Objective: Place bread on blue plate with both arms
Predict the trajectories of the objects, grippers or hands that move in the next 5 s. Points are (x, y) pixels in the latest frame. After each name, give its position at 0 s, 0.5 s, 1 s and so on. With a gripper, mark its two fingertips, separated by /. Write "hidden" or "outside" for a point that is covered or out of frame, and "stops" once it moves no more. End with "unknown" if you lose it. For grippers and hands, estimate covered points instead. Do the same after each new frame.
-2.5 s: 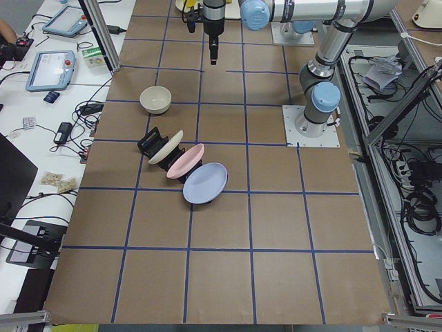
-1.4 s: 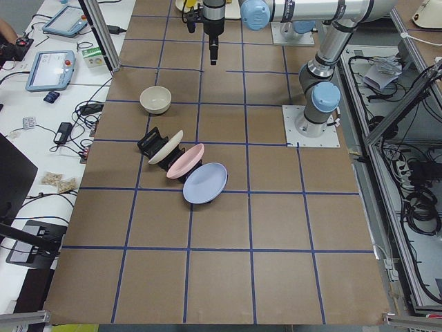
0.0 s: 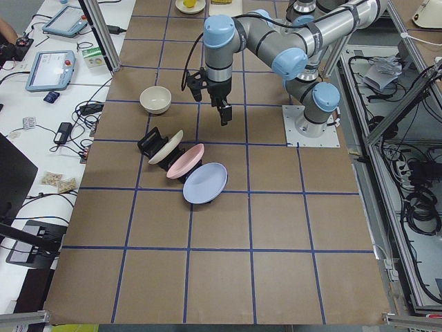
blue plate: (205, 183) (205, 183) (205, 183) (205, 183) (207, 182) (210, 177) (211, 175) (211, 173) (213, 162) (213, 147) (201, 119)
robot's left gripper: (224, 125)/(215, 108) (226, 158)/(217, 139) (216, 183)/(208, 163) (212, 193)/(203, 173) (211, 198)/(203, 178) (211, 196)/(207, 185) (211, 189)/(211, 189) (212, 189)/(212, 189) (211, 181)/(211, 181) (221, 166)/(221, 166) (226, 144)/(226, 144)

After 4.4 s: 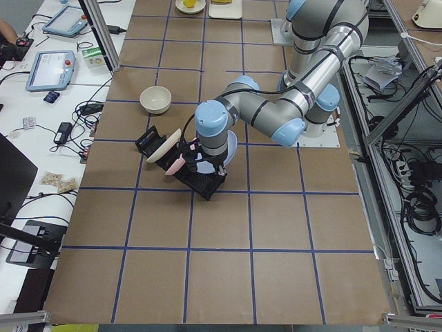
blue plate: (215, 152) (203, 125) (191, 97) (180, 73) (177, 62) (180, 59) (187, 59) (192, 62) (196, 65) stops
robot's left gripper: (219, 169)/(219, 169) (228, 148)/(228, 148) (204, 117)/(204, 117) (184, 86)/(184, 86) (182, 74)/(182, 74) (185, 71)/(185, 71) (191, 72)/(191, 72) (196, 74)/(196, 74) (200, 76)/(200, 76) (200, 78)/(200, 78) (199, 79)/(197, 74)

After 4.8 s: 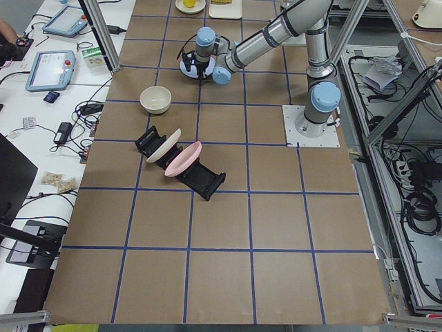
yellow ridged bread: (221, 1) (221, 1) (221, 1) hidden hidden hidden hidden hidden hidden (199, 53) (199, 55)
robot's left gripper: (200, 78)/(199, 77) (197, 79)/(193, 66) (188, 80)/(184, 66) (192, 86)/(188, 72) (203, 75)/(199, 62) (207, 71)/(203, 57) (207, 65)/(203, 51) (210, 57)/(207, 43) (212, 54)/(213, 40) (214, 59)/(216, 46) (215, 62)/(216, 49)
robot's right gripper: outside outside outside (220, 1)/outside (220, 2)/outside outside outside (198, 6)/(198, 5) (199, 32)/(199, 31) (199, 52)/(199, 51) (197, 59)/(198, 58)

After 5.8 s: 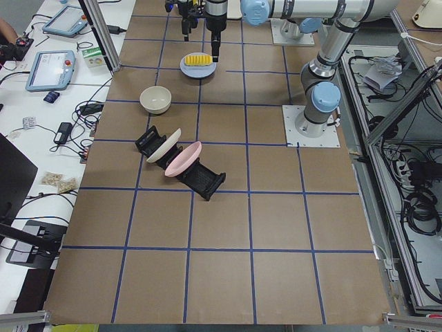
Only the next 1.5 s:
robot's right gripper: (187, 43)/(190, 35) (187, 10)/(187, 1) outside outside

